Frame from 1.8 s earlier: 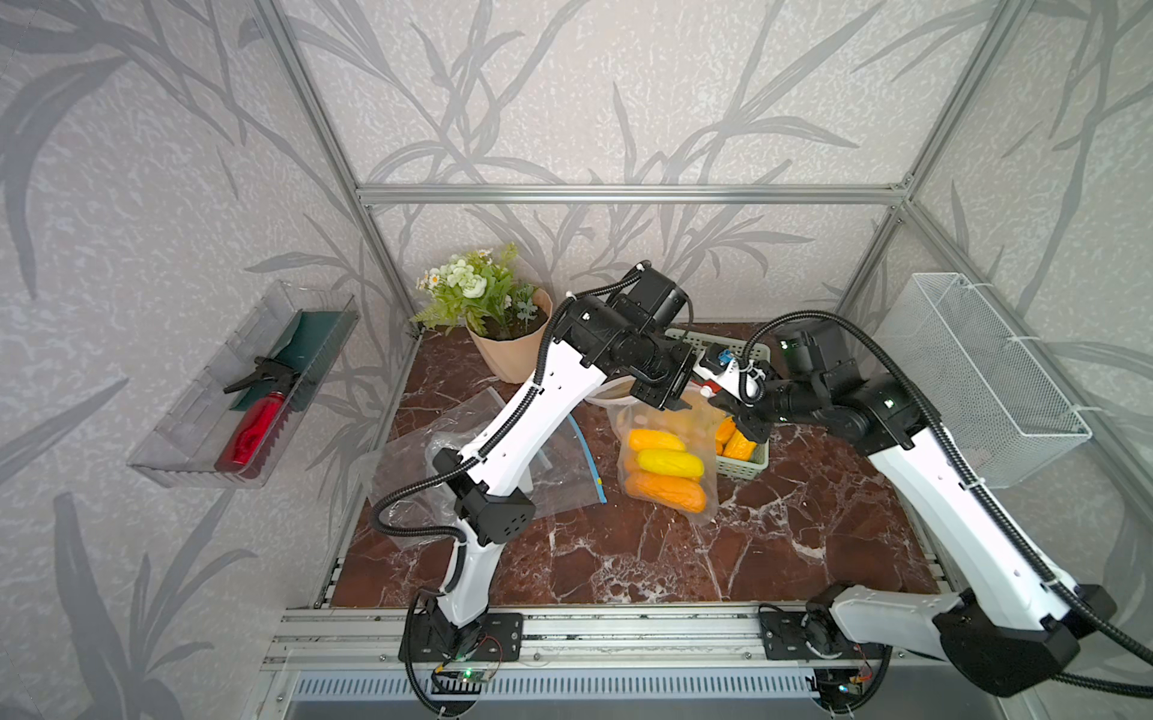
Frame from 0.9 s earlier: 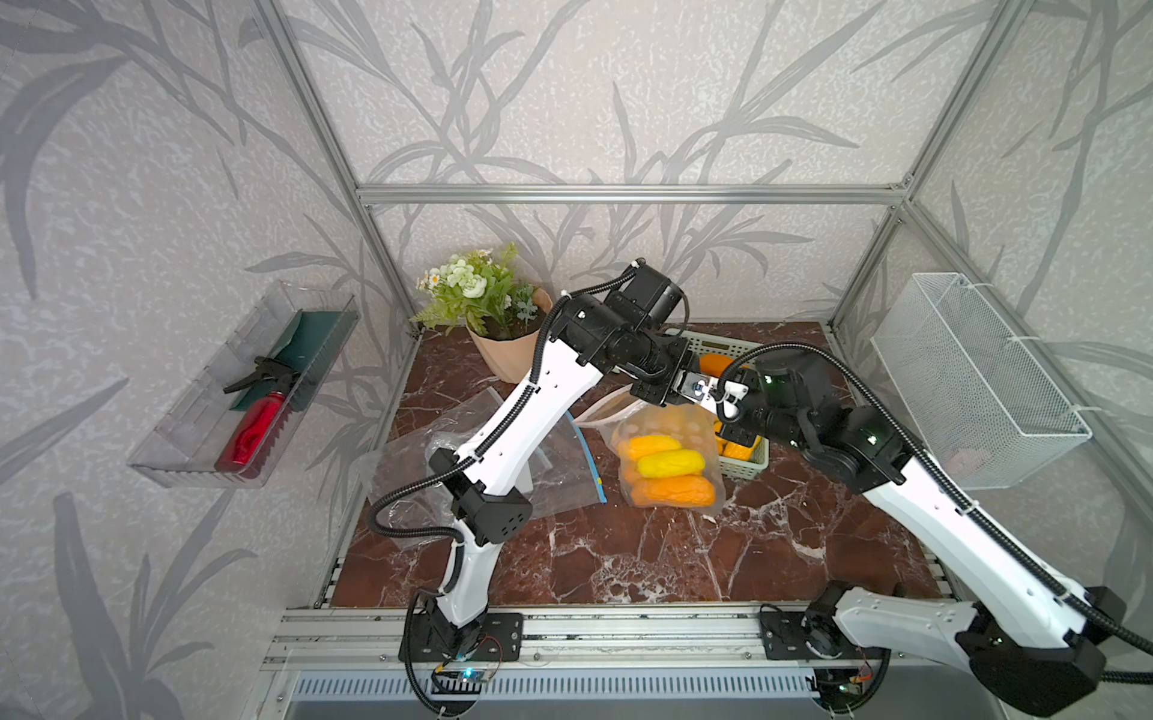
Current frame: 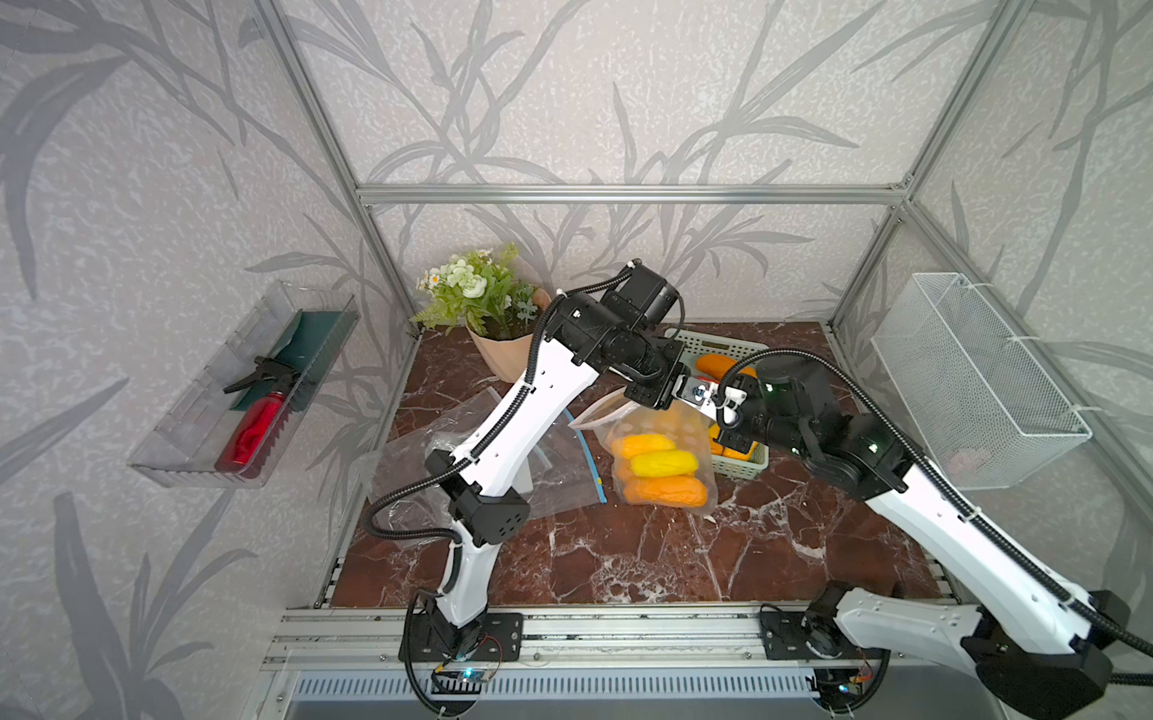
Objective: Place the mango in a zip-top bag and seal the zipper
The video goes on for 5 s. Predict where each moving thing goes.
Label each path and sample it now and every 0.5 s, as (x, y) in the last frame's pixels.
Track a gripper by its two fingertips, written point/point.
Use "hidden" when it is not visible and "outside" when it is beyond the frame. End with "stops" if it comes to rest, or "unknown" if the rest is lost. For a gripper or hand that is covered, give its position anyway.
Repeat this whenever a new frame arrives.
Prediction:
pink-zipper bag of mangoes: (658, 446) (647, 445) (641, 439) (630, 428) (593, 393) (593, 369) (598, 366) stops
robot's left gripper: (687, 395)/(688, 391) (650, 385)/(651, 381) (600, 368)/(602, 364) (561, 354)/(563, 351) (522, 313)/(524, 310) (551, 305)/(566, 284) (491, 379)/(518, 359) (503, 446)/(525, 423) (521, 447)/(536, 428) (533, 437)/(533, 436) (531, 433)/(531, 432)
robot's right gripper: (700, 398)/(700, 397) (701, 401)/(702, 400) (701, 403)/(702, 401) (694, 406)/(695, 404) (650, 372)/(651, 370) (652, 332)/(662, 329) (649, 345)/(671, 339) (633, 455)/(650, 447) (629, 461)/(646, 453) (623, 461)/(639, 454) (610, 457)/(627, 457)

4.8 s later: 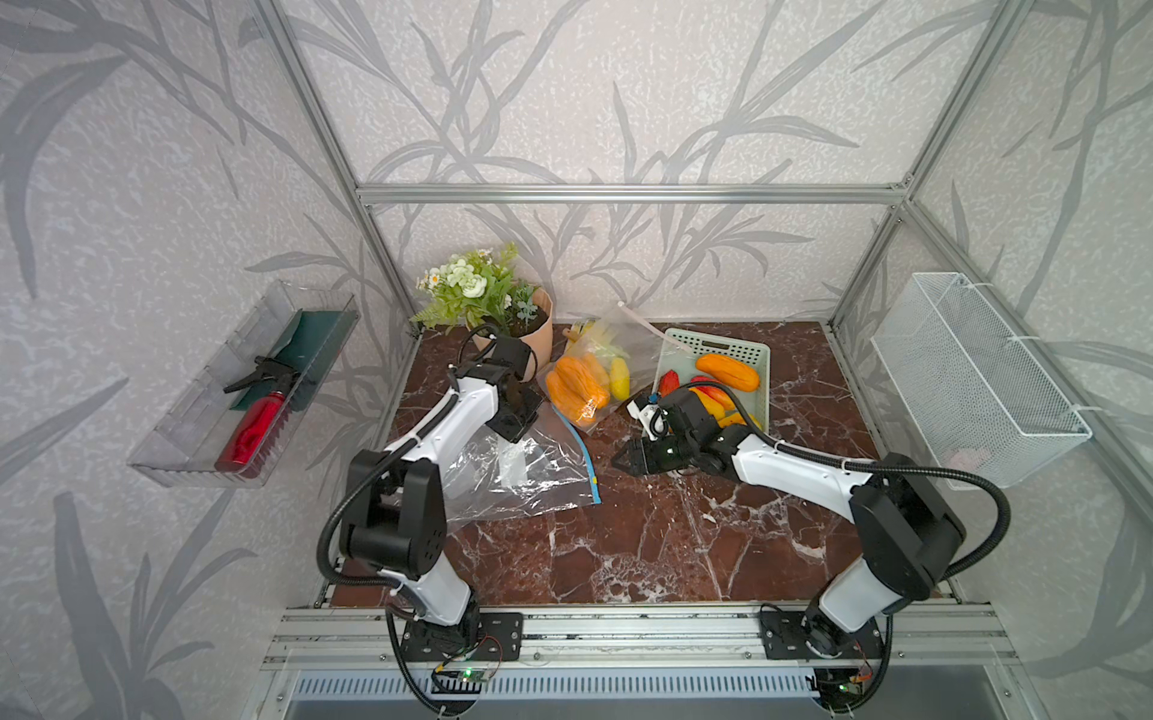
clear bag with blue zipper: (517, 464) (556, 445) (590, 445) (595, 489) (592, 491) (590, 490) (583, 487) (574, 476) (565, 465) (563, 447) (567, 425)
robot's left gripper: (529, 426)/(530, 426) (542, 420)/(543, 419) (600, 382)/(600, 381) (637, 432)/(649, 431) (624, 517)/(650, 542) (640, 525)/(653, 538) (639, 520)/(640, 521) (634, 488)/(635, 488) (616, 456)/(616, 457) (611, 453)/(612, 454) (581, 401)/(582, 401)
robot's right gripper: (613, 463)/(630, 461) (624, 442)/(640, 445) (678, 383)/(685, 387) (703, 429)/(717, 434) (715, 461)/(732, 472) (709, 468)/(726, 479) (703, 468)/(718, 477) (679, 476)/(694, 481) (634, 464)/(650, 470) (619, 448)/(621, 449) (634, 393)/(635, 393)

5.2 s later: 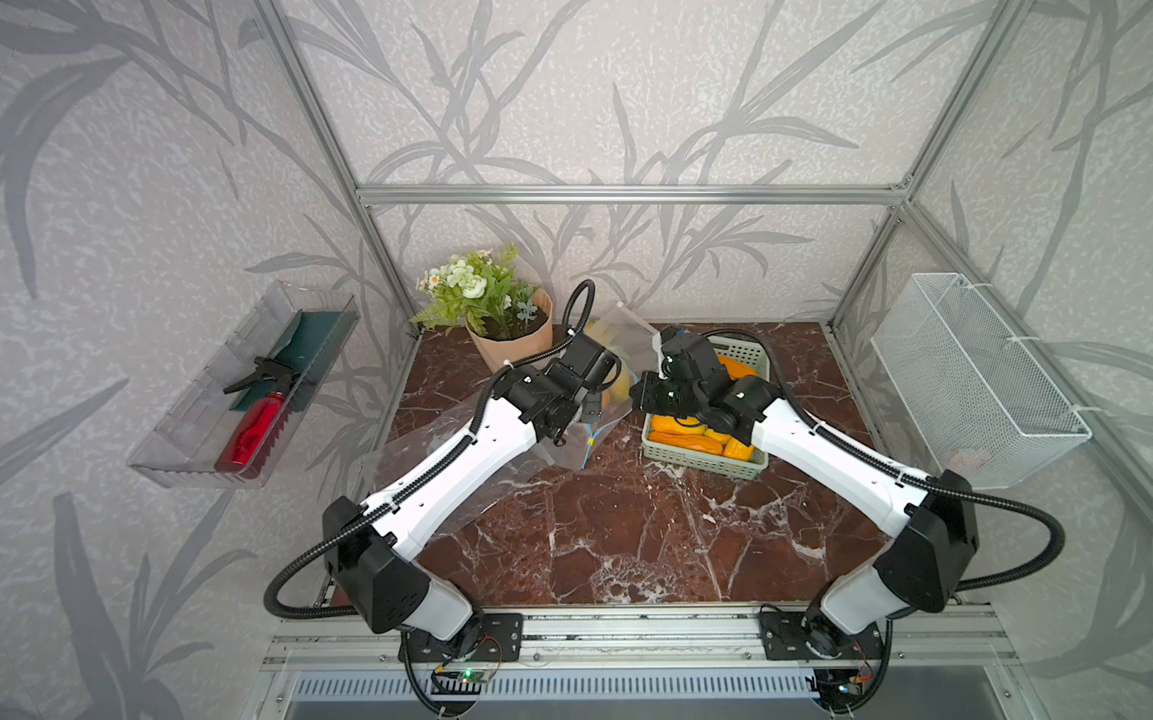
clear bag with blue zipper: (568, 416) (568, 423) (570, 424) (572, 426) (573, 427) (574, 430) (575, 429) (579, 425) (582, 415) (588, 407) (591, 407)
red-orange mango: hidden hidden hidden hidden hidden (668, 389) (671, 393) (680, 385) (664, 350) (641, 372) (601, 424)
robot's left gripper: (574, 397)/(575, 397) (601, 403)/(619, 405) (590, 386)/(591, 387) (598, 384)/(599, 384) (622, 402)/(623, 402) (626, 401)/(627, 401) (626, 403)/(626, 403) (632, 393)/(633, 393) (637, 371)/(638, 371) (631, 362)/(632, 361) (630, 361)/(631, 361)
robot's right gripper: (631, 391)/(632, 392) (623, 396)/(625, 397) (634, 403)/(635, 403) (641, 402)/(645, 403) (664, 382)/(684, 389) (663, 394)/(682, 403) (662, 383)/(679, 394) (683, 380)/(697, 388) (651, 344)/(663, 348) (640, 362)/(655, 365) (670, 340)/(694, 350)

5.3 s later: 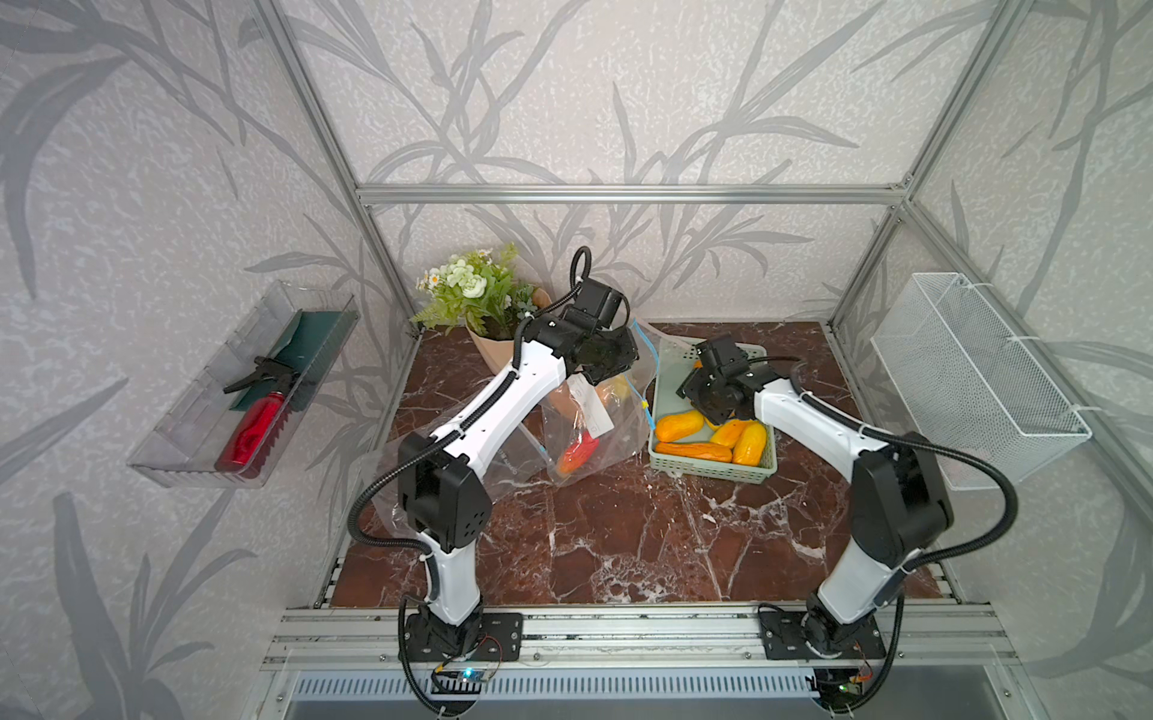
yellow mango: (679, 427) (681, 428) (690, 372) (667, 355) (639, 357) (625, 383) (618, 398) stops
yellow-orange mango: hidden hidden (706, 407) (706, 407) (706, 407) (706, 407) (706, 407) (702, 401) (682, 371) (661, 340) (647, 335)
robot's right gripper: (683, 389)/(704, 407) (685, 417)/(698, 434) (697, 361)/(710, 375) (652, 331)/(667, 338) (635, 337)/(653, 337) (662, 326)/(692, 331) (693, 390)/(722, 391) (689, 400)/(713, 396) (694, 392)/(709, 390) (675, 291)/(688, 295) (645, 321)/(656, 325)

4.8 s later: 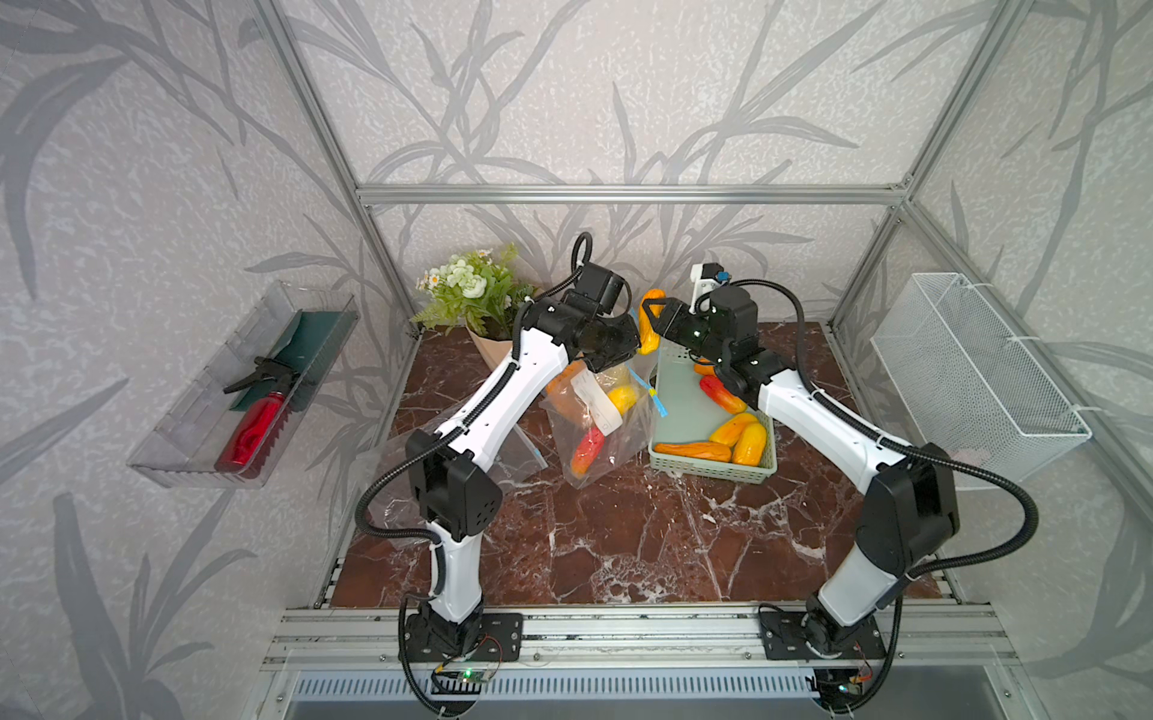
yellow mango: (618, 401) (624, 396) (629, 395) (631, 398) (632, 400) (634, 401) (619, 431) stops
yellow-orange mango: (649, 322) (645, 353) (638, 375) (634, 387) (634, 391) (636, 394) (633, 420) stops
red-orange mango: (722, 394) (722, 394) (722, 394) (724, 396) (717, 396) (712, 367) (670, 340) (649, 345) (641, 371) (633, 392) (626, 389)
robot's right gripper: (643, 303)/(654, 309) (645, 346)/(661, 349) (699, 344)/(731, 348) (706, 397)/(739, 392) (702, 397)/(726, 390) (700, 364)/(715, 363) (657, 309)/(668, 312) (643, 351)/(659, 354) (645, 335)/(675, 335) (647, 379)/(667, 371) (661, 390)/(662, 390)

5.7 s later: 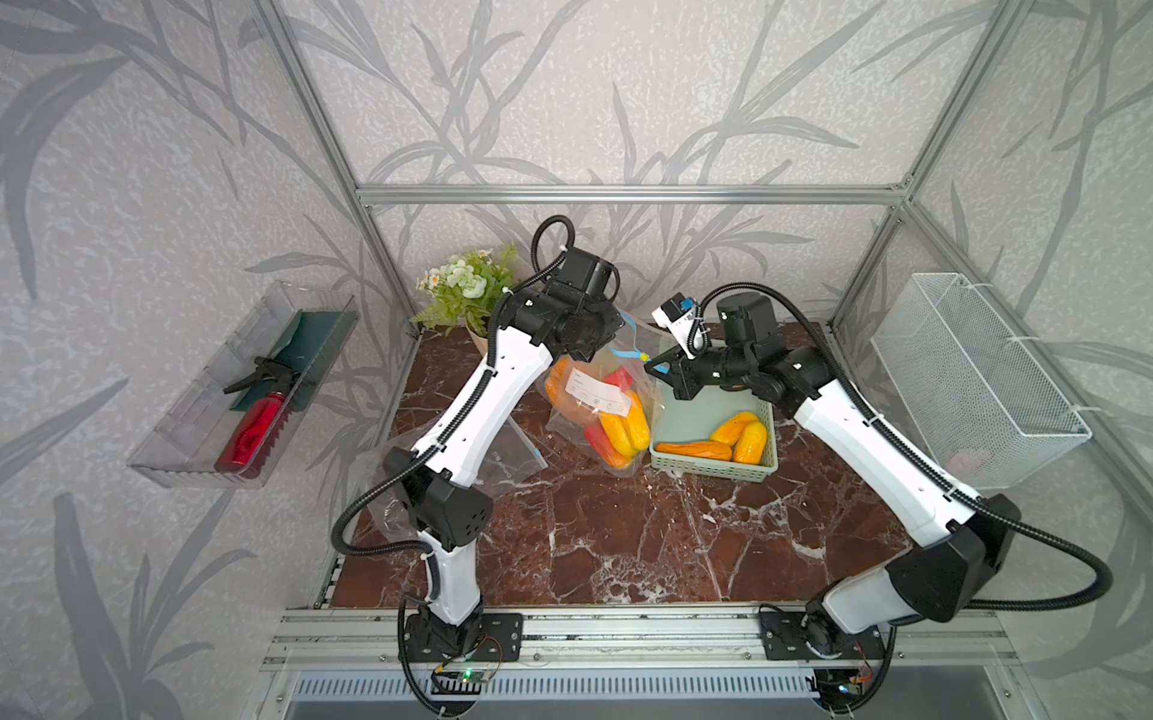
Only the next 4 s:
clear bag with blue zipper: (603, 400) (591, 414) (587, 422) (585, 425) (584, 426) (587, 422) (590, 419) (592, 411) (595, 403)
red-orange mango: (603, 445) (569, 441) stops
yellow-orange mango: (634, 419) (620, 426) stops
red-orange mango: (616, 385) (598, 447) (595, 463) stops
robot's left gripper: (607, 331)/(608, 330) (564, 356)/(573, 330) (588, 392)/(594, 367) (593, 386)/(595, 376) (591, 382)/(591, 380) (545, 364)/(546, 361) (522, 356)/(523, 354) (508, 363)/(517, 346) (474, 411)/(494, 388)
robot's right gripper: (645, 369)/(645, 368) (611, 377)/(612, 376) (598, 390)/(599, 388) (596, 390)/(597, 389) (603, 387)/(604, 386) (634, 381)/(635, 380) (643, 380)/(644, 378) (642, 377)/(643, 376) (638, 337)/(648, 334)

